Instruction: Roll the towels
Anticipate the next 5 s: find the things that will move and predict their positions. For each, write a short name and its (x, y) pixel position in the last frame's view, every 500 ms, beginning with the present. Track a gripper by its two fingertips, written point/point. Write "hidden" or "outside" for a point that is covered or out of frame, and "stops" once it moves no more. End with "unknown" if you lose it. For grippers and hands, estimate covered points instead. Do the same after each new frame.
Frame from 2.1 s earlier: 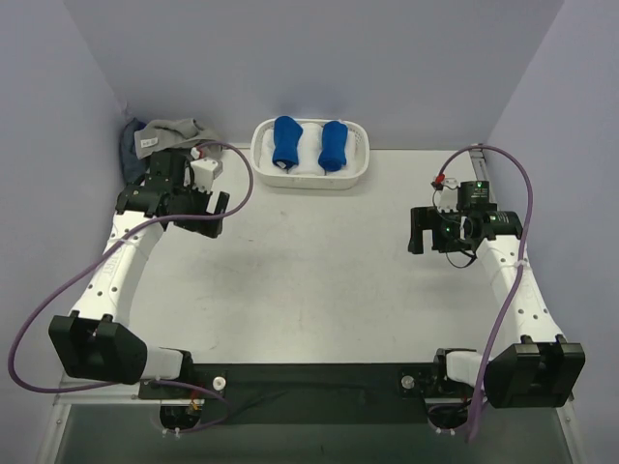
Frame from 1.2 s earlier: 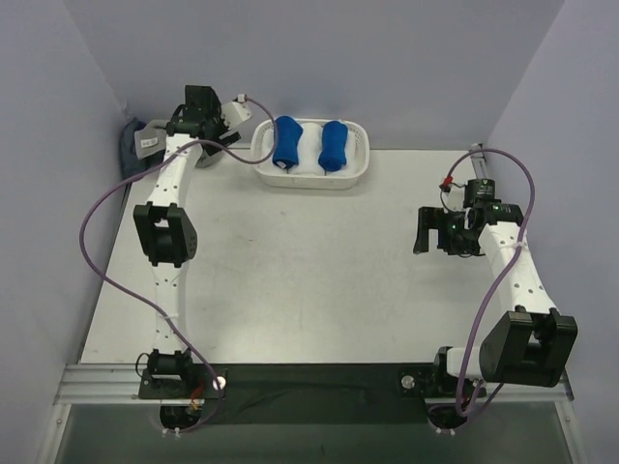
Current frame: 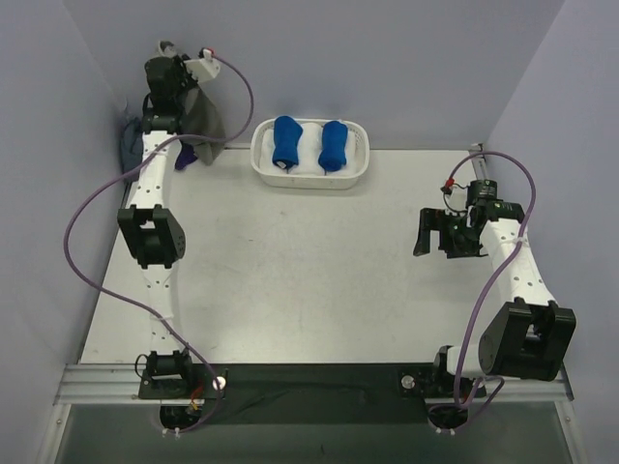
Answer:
gray towel: (198, 114) (218, 99) (268, 212) (271, 283) (242, 287) (240, 286) (262, 280) (283, 272) (294, 266) (292, 265) (292, 247)
robot's left gripper: (167, 63)/(167, 63) outside (247, 96)/(247, 96) (177, 255)/(181, 259) (149, 252)/(176, 259) (148, 256)/(174, 263) (189, 276)/(197, 281) (197, 223)/(214, 235) (206, 285)/(217, 304) (210, 286)/(216, 295) (175, 235)/(175, 235)
robot's right gripper: (415, 253)/(449, 256) (410, 242)/(442, 244) (404, 237)/(433, 238) (377, 263)/(402, 253) (351, 328)/(356, 308) (341, 334)/(344, 316) (381, 295)/(383, 293) (410, 288)/(412, 287) (409, 290)/(411, 288) (411, 288)/(414, 287) (421, 263)/(424, 261)

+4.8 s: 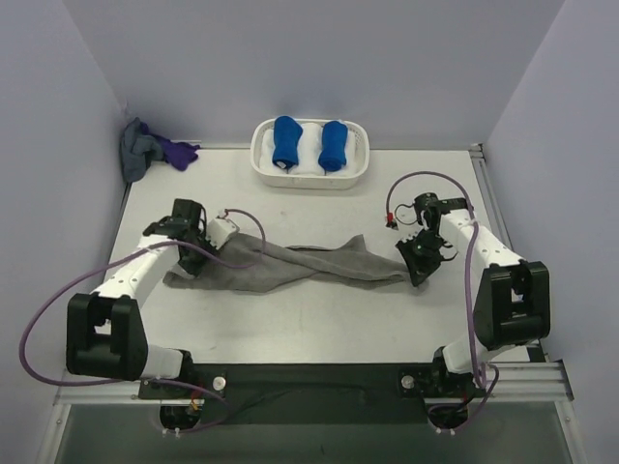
gray towel: (287, 265) (302, 213) (297, 230) (302, 287) (310, 274) (306, 262) (306, 260) (306, 260) (306, 261) (308, 264) (309, 266)
robot's left gripper: (198, 269)/(198, 269) (151, 169)/(151, 169) (117, 214)/(117, 214) (138, 228)/(138, 228) (186, 229)/(186, 229) (179, 199)/(194, 200) (171, 243)/(180, 244) (171, 292)/(176, 293) (178, 313)/(183, 314) (173, 315)/(178, 316) (153, 259)/(171, 265)
robot's right gripper: (415, 284)/(418, 282) (448, 193)/(451, 191) (472, 225)/(476, 223) (461, 233)/(465, 231) (422, 221)/(425, 220) (426, 198)/(441, 196) (430, 246)/(436, 245) (434, 296)/(437, 295) (436, 304)/(439, 304) (447, 315)/(450, 313) (419, 267)/(451, 258)

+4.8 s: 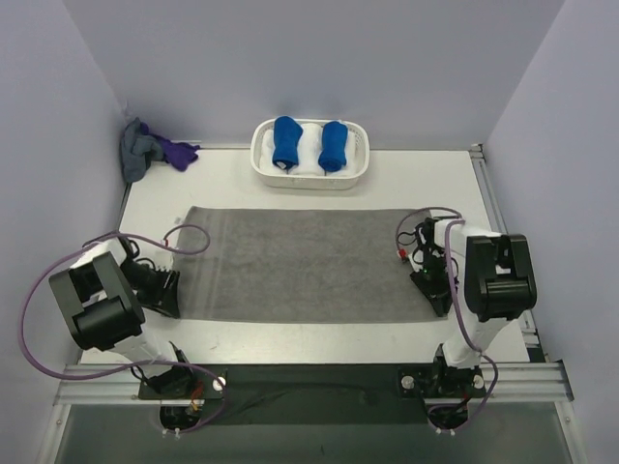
gray towel: (309, 266) (309, 266) (309, 266) (309, 266) (309, 266) (309, 266) (307, 263) (304, 254) (302, 253) (304, 266) (307, 267)
robot's left gripper: (169, 312)/(179, 314) (150, 221)/(168, 224) (177, 208)/(194, 211) (177, 204)/(195, 206) (188, 207)/(201, 209) (189, 205)/(199, 207) (192, 200)/(192, 200) (189, 179)/(189, 179) (169, 197)/(169, 197) (170, 239)/(170, 239) (178, 254)/(178, 254)
robot's right gripper: (440, 314)/(446, 311) (428, 217)/(456, 211) (422, 221)/(439, 218) (422, 215)/(435, 212) (422, 210)/(434, 208) (423, 210)/(429, 209) (424, 211)/(426, 211) (429, 188)/(432, 188) (431, 202)/(434, 201) (443, 232)/(446, 231) (434, 250)/(437, 250)

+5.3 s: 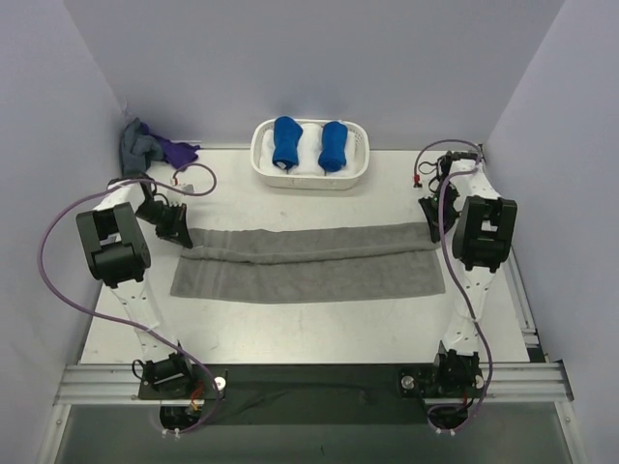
gray towel: (309, 265) (309, 247) (306, 251) (306, 252) stops
robot's left gripper: (191, 245)/(191, 245) (187, 225)/(187, 225) (172, 235)/(172, 235) (183, 255)/(183, 255) (175, 241)/(175, 241) (176, 277)/(176, 277) (179, 281)/(179, 281) (164, 254)/(173, 257) (178, 268)/(184, 268) (177, 254)/(184, 255) (188, 241)/(191, 240)
robot's right gripper: (434, 241)/(437, 240) (438, 229)/(441, 229) (440, 245)/(443, 245) (435, 257)/(438, 256) (440, 241)/(443, 240) (440, 259)/(443, 258) (439, 263)/(442, 262) (438, 242)/(451, 240) (427, 266)/(436, 266) (428, 239)/(437, 240) (415, 232)/(420, 233)

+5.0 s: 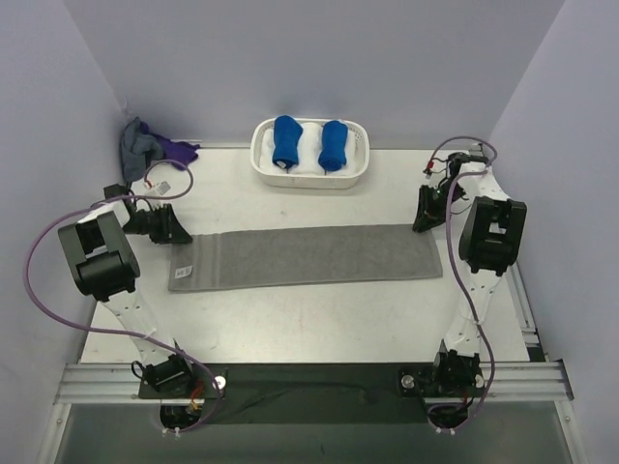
gray towel: (305, 256) (303, 253) (303, 253) (303, 253) (308, 253) (317, 252) (310, 252) (303, 252) (302, 252) (301, 254) (298, 261)
robot's left gripper: (188, 239)/(191, 239) (184, 235)/(195, 233) (177, 224)/(192, 225) (176, 227)/(192, 228) (175, 227)/(194, 228) (176, 228)/(198, 228) (177, 232)/(200, 230) (177, 235)/(200, 231) (177, 234)/(200, 231) (196, 236)/(211, 237) (226, 261)/(232, 262)
robot's right gripper: (415, 230)/(420, 231) (422, 222)/(436, 225) (425, 244)/(441, 247) (417, 251)/(428, 251) (449, 253)/(453, 254) (414, 234)/(418, 234) (357, 244)/(360, 244) (341, 245)/(345, 246) (326, 247)/(339, 247) (347, 233)/(351, 234) (343, 265)/(348, 265)

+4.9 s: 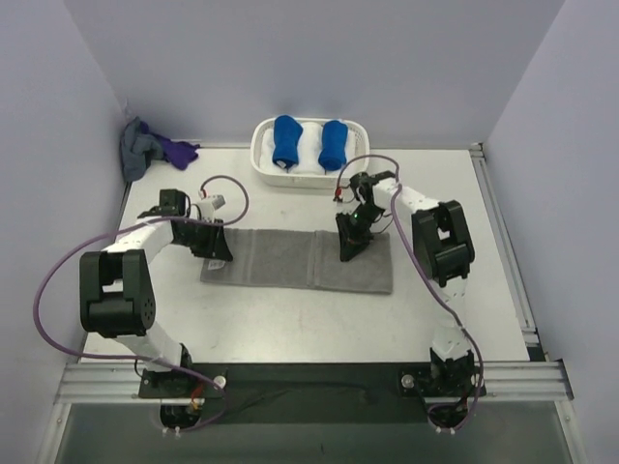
gray towel: (298, 260) (297, 264) (297, 264) (298, 263) (301, 262) (318, 257) (311, 256) (303, 257) stops
robot's left gripper: (226, 257)/(232, 258) (226, 263)/(233, 263) (230, 262)/(237, 262) (250, 240)/(258, 243) (247, 247)/(256, 250) (240, 247)/(249, 249) (236, 263)/(244, 264) stops
robot's right gripper: (342, 260)/(346, 260) (389, 253)/(400, 255) (388, 270)/(397, 273) (392, 262)/(405, 270) (389, 269)/(391, 271) (405, 250)/(408, 251) (384, 243)/(387, 243) (354, 249)/(357, 249) (340, 253)/(343, 254) (328, 253)/(336, 255) (342, 232)/(351, 234)

